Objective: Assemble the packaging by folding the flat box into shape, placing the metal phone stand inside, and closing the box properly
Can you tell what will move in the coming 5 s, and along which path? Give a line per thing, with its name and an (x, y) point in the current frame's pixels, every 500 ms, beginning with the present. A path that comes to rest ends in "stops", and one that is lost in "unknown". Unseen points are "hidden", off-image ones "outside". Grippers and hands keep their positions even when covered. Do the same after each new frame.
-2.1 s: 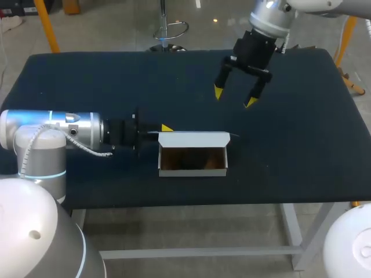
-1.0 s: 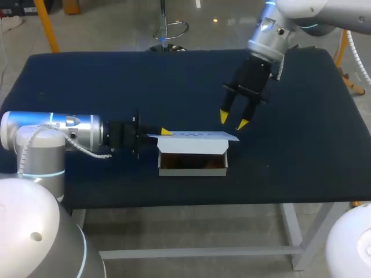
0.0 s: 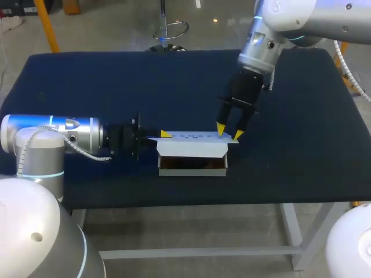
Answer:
robot's left gripper: (167, 138) (165, 138) (158, 137) (139, 140) (129, 129) (132, 127) (140, 116) (148, 117) (149, 119) (155, 121) (159, 122)
robot's right gripper: (230, 135) (230, 136) (229, 136) (230, 136) (230, 139) (231, 143) stops

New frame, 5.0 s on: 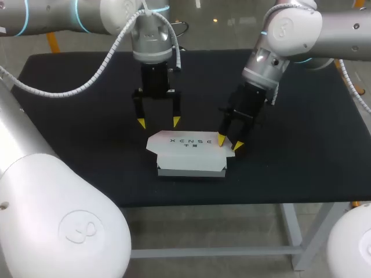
robot's left gripper: (159, 122) (163, 134) (161, 140) (161, 144) (163, 146) (163, 147) (163, 147) (163, 147) (162, 150) stops
robot's right gripper: (229, 145) (230, 147) (230, 147) (230, 146) (230, 147) (229, 147) (230, 150) (229, 151) stops

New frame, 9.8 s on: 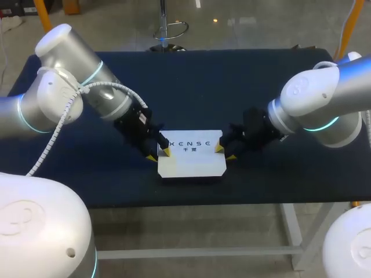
white cardboard box: (191, 154) (191, 152) (191, 149) (190, 148) stops
robot's left gripper: (161, 154) (161, 151) (161, 147) (160, 145) (160, 144) (159, 143) (159, 143) (158, 142) (159, 138) (158, 139) (154, 142)
robot's right gripper: (224, 153) (223, 151) (223, 149) (223, 147) (223, 146) stops

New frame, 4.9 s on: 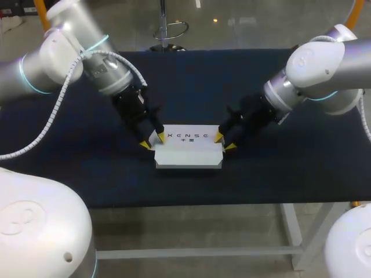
robot's left gripper: (154, 141) (156, 142) (155, 144) (157, 146) (156, 147) stops

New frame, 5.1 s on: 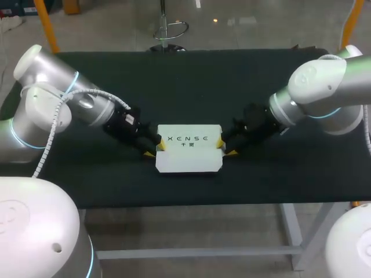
robot's left gripper: (157, 149) (157, 149) (158, 149) (157, 148) (157, 146) (158, 144) (157, 143) (157, 142) (158, 140) (159, 138) (159, 136)
robot's right gripper: (225, 149) (225, 149) (223, 148) (223, 148) (223, 146) (224, 144) (224, 143) (223, 142) (223, 140) (223, 138) (222, 136)

